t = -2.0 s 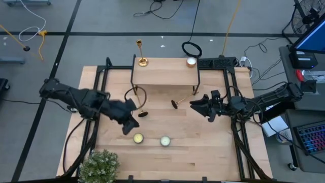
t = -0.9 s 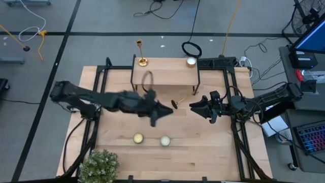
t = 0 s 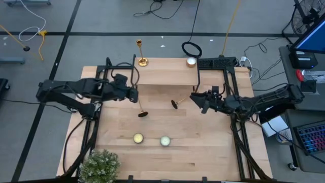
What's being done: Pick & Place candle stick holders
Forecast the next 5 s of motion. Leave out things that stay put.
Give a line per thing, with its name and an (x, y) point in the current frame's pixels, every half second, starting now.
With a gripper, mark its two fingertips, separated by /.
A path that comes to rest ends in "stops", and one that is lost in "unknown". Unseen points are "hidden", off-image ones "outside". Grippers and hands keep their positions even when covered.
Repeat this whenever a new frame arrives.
robot's left gripper: (135, 89)/(137, 90) (127, 106)/(129, 107) (128, 109)/(130, 110) (127, 110)/(129, 111) (124, 112)/(126, 113) (128, 115)/(130, 115) stops
robot's right gripper: (190, 95)/(191, 93) (189, 95)/(190, 93) (189, 100)/(191, 99) (189, 108)/(192, 108) (183, 111)/(187, 112) (184, 107)/(188, 109) (181, 101)/(185, 106) (182, 95)/(185, 100) stops

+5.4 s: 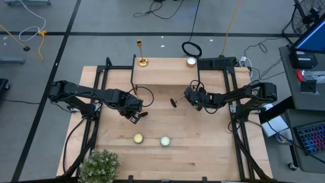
gold candlestick holder: (183, 98) (183, 98) (183, 98) (181, 97) (179, 96) (177, 96) (176, 95) (174, 95) (175, 96) (180, 97) (183, 97)
gold candlestick holder: (142, 54) (142, 54) (142, 54) (137, 53) stops
wooden shelf with black frame: (166, 73) (166, 73) (166, 73) (160, 72) stops
white candle in copper tin: (191, 62) (191, 62) (191, 62) (186, 62) stops
robot's right gripper: (185, 95)/(186, 96) (184, 94)/(185, 96) (184, 92)/(186, 96) (177, 94)/(178, 97) (176, 95)/(177, 97) (176, 97)/(176, 97) (175, 97)/(175, 97) (174, 99)/(174, 99) (168, 104)/(168, 104) (178, 104)/(182, 99) (183, 109)/(186, 102)

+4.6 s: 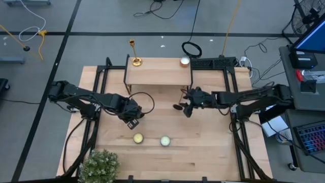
gold candlestick holder: (181, 97) (184, 98) (184, 98) (184, 98) (184, 98) (183, 99) (180, 101) (173, 109) (169, 119) (169, 109) (170, 100)
robot's left gripper: (127, 117)/(129, 118) (127, 117)/(129, 119) (127, 117)/(129, 119) (128, 117)/(129, 119) (128, 117)/(129, 119) (128, 117)/(129, 119) (128, 117)/(130, 118) (128, 117)/(130, 118) (133, 116)/(134, 118) (143, 116)/(144, 117) (147, 112)/(148, 113)
robot's right gripper: (179, 103)/(183, 97) (183, 109)/(186, 102) (184, 111)/(186, 104) (182, 111)/(184, 104) (182, 109)/(183, 106) (183, 107)/(183, 107) (179, 113)/(179, 112) (175, 120)/(175, 119) (173, 134)/(173, 133) (172, 125)/(172, 124) (173, 118)/(173, 118)

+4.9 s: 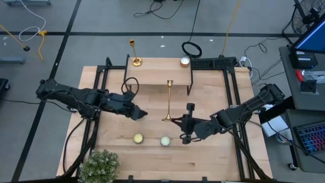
gold candlestick holder: (169, 102) (173, 91) (174, 97) (177, 96) stops
robot's left gripper: (147, 113)/(148, 113) (153, 106)/(154, 107) (158, 96)/(158, 99) (170, 95)/(167, 100) (173, 94)/(170, 101) (177, 98)/(174, 105) (178, 99)/(175, 105) (177, 99)/(175, 101) (177, 96)/(175, 100) (184, 97)/(182, 101) (185, 95)/(183, 99)
robot's right gripper: (172, 121)/(172, 120) (175, 110)/(175, 110) (176, 114)/(176, 113) stops

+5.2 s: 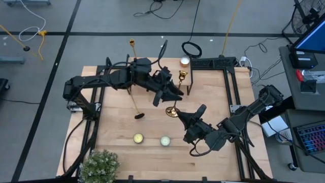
gold candlestick holder: (177, 96) (177, 95) (177, 94) (165, 87) (149, 76) (124, 70) (127, 69) (130, 62) (131, 60) stops
robot's left gripper: (183, 94)/(182, 99) (181, 96)/(181, 97) (181, 96)/(181, 96) (170, 89)/(170, 89) (152, 77)/(153, 77) (128, 68)/(128, 68) (133, 68)/(133, 68) (133, 59)/(133, 60) stops
robot's right gripper: (177, 113)/(177, 113) (177, 113)/(177, 113) (177, 113)/(178, 111) (178, 108)/(183, 103) (181, 105)/(188, 98) (188, 107)/(194, 100) (186, 94)/(193, 88) (175, 84)/(181, 78) (164, 84)/(166, 78) (164, 81)/(167, 76) (164, 80)/(167, 75)

